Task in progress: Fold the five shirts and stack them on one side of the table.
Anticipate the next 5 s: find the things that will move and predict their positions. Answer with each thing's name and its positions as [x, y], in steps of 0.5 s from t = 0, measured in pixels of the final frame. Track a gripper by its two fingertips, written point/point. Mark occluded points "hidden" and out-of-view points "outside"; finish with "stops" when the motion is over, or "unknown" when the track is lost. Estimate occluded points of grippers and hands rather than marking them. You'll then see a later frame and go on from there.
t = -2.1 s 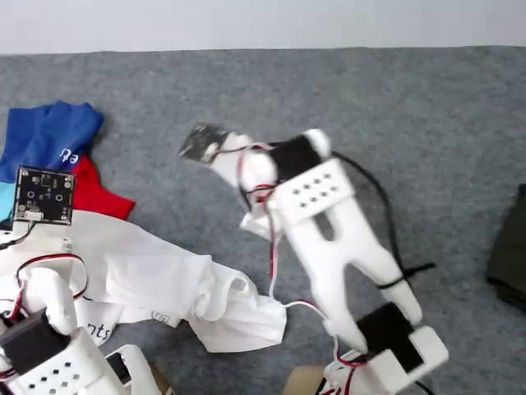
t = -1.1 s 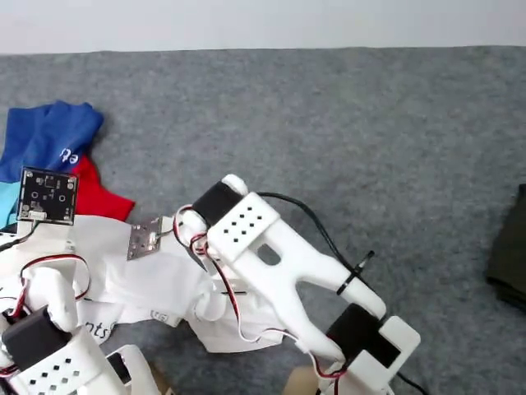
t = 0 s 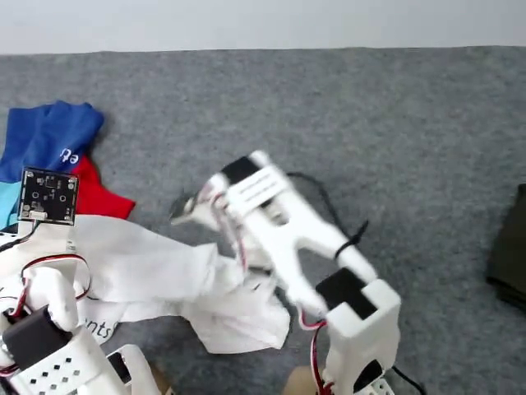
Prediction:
white printed T-shirt: [156, 281] [204, 276] [218, 275] stops
left gripper: [54, 228]/[61, 229] [98, 218]/[105, 220] [96, 218]/[123, 227] [91, 224]/[120, 231] [90, 228]/[115, 232] [90, 228]/[115, 232] [90, 228]/[115, 232] [90, 228]/[115, 232] [90, 228]/[115, 232] [90, 228]/[115, 232] [97, 230]/[116, 233]
right gripper: [250, 276]/[252, 269] [324, 244]/[328, 238] [327, 230]/[340, 214] [286, 258]/[294, 235] [257, 276]/[261, 250] [254, 262]/[257, 237] [249, 252]/[252, 227] [248, 253]/[251, 230] [252, 239]/[256, 216] [251, 245]/[254, 224] [249, 238]/[251, 227]

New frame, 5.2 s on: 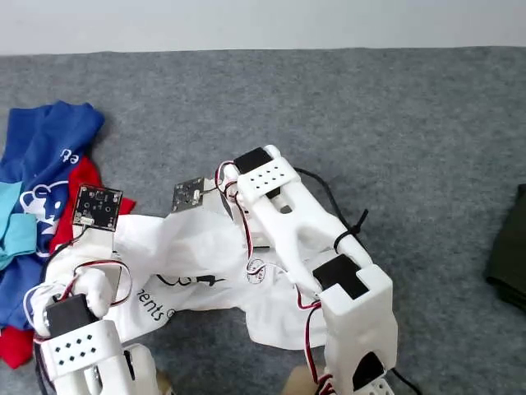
white printed T-shirt: [219, 274] [219, 273] [219, 271] [219, 270] [223, 269] [229, 267] stops
left gripper: [100, 230]/[116, 233] [96, 225]/[109, 227] [93, 219]/[102, 221] [89, 214]/[95, 216] [105, 215]/[112, 217] [110, 233]/[120, 239] [99, 233]/[118, 251] [107, 229]/[125, 255] [125, 230]/[136, 257] [138, 234]/[144, 261] [138, 225]/[148, 251]
right gripper: [248, 235]/[250, 229] [253, 231]/[255, 224] [257, 227]/[259, 220] [261, 222]/[264, 216] [286, 204]/[290, 198] [315, 190]/[319, 184] [321, 184]/[325, 178] [322, 182]/[327, 176] stops

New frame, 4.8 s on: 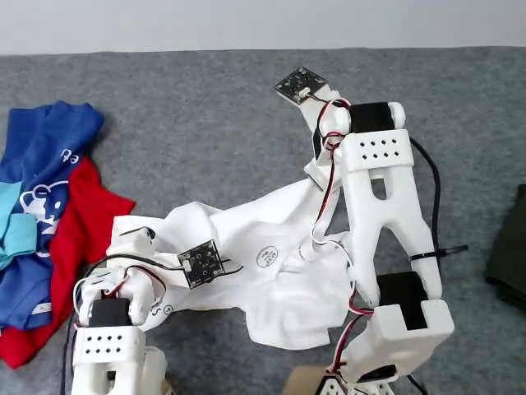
white printed T-shirt: [232, 266] [233, 264] [233, 264] [233, 264] [233, 264] [233, 264] [235, 258] [233, 235] [265, 199] [275, 210] [291, 201]
left gripper: [143, 237]/[149, 263] [130, 206]/[148, 234] [114, 208]/[136, 230] [121, 222]/[135, 243] [138, 229]/[146, 254] [148, 240]/[151, 252] [145, 201]/[148, 209] [122, 140]/[127, 145] [84, 118]/[90, 122] [42, 145]/[51, 150] [23, 164]/[35, 174]
right gripper: [322, 182]/[327, 176] [325, 176]/[330, 170] [326, 177]/[331, 171] [326, 179]/[331, 173] [326, 179]/[331, 173] [326, 179]/[331, 173] [337, 170]/[342, 164] [393, 150]/[399, 144] [476, 115]/[483, 109] [518, 121]/[524, 114] outside

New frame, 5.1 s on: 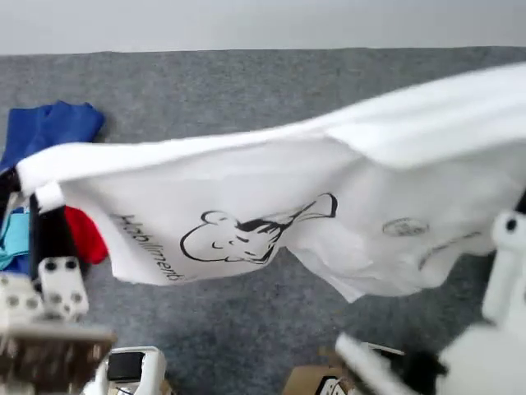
white printed T-shirt: [294, 199] [281, 240] [256, 263] [240, 276] [240, 277] [240, 278] [240, 278] [240, 278] [240, 278] [240, 278] [240, 273]
left gripper: [20, 168]/[32, 179] [38, 197]/[49, 206] [84, 200]/[93, 206] [127, 178]/[133, 182] [118, 193]/[125, 197] [118, 216]/[125, 221] [118, 217]/[125, 221] [118, 217]/[125, 221] [118, 217]/[125, 221] [118, 217]/[125, 221] [117, 209]/[123, 213]
right gripper: outside outside [488, 142]/[515, 107] [424, 146]/[450, 119] [345, 208]/[367, 184] [268, 268]/[283, 245] [260, 274]/[266, 248] [258, 271]/[262, 245] [259, 263]/[264, 237] [259, 260]/[263, 238] [265, 237]/[267, 229]

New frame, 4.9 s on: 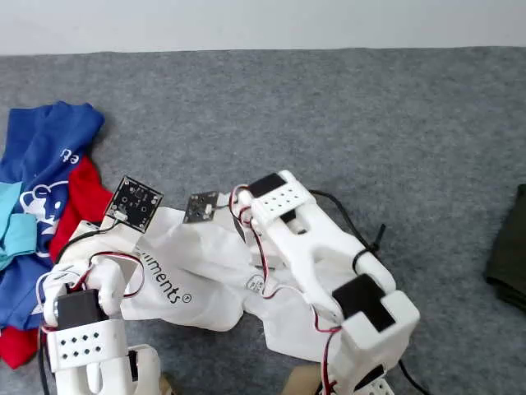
white printed T-shirt: [240, 277] [241, 257] [241, 236] [243, 214] [253, 203] [257, 196] [254, 195] [251, 194] [252, 203] [253, 214] [252, 218]
left gripper: [118, 217]/[125, 221] [110, 178]/[116, 182] [101, 139]/[108, 142] [104, 103]/[111, 105] [125, 95]/[132, 98] [141, 92]/[148, 96] [149, 98]/[155, 102] [157, 104]/[163, 108] [154, 128]/[159, 133] [148, 156]/[152, 162] [146, 162]/[151, 173]
right gripper: [257, 249]/[259, 241] [296, 188]/[299, 182] [334, 128]/[339, 122] [362, 81]/[367, 75] [358, 58]/[362, 52] [351, 52]/[356, 46] [342, 69]/[346, 63] [333, 87]/[336, 80] [332, 125]/[334, 118] [333, 168]/[335, 161] [327, 212]/[330, 206]

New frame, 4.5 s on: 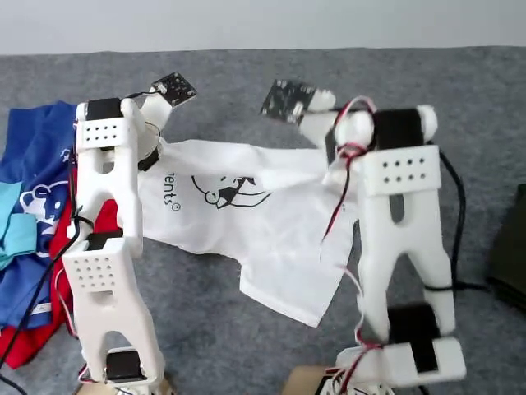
white printed T-shirt: [253, 214] [252, 218] [251, 222] stops
left gripper: [148, 156]/[152, 162] [146, 162]/[151, 173] [145, 168]/[151, 184] [137, 171]/[144, 190] [129, 189]/[135, 210] [121, 201]/[130, 224] [111, 185]/[126, 202] [105, 162]/[126, 172] [114, 161]/[134, 170] [123, 160]/[142, 167] [129, 157]/[147, 162]
right gripper: [333, 168]/[335, 161] [327, 212]/[330, 206] [322, 257]/[325, 250] [315, 282]/[318, 274] [309, 281]/[316, 264] [307, 281]/[317, 259] [312, 269]/[325, 249] [320, 247]/[336, 231] [325, 225]/[342, 211] [330, 202]/[348, 192] [332, 184]/[350, 176]

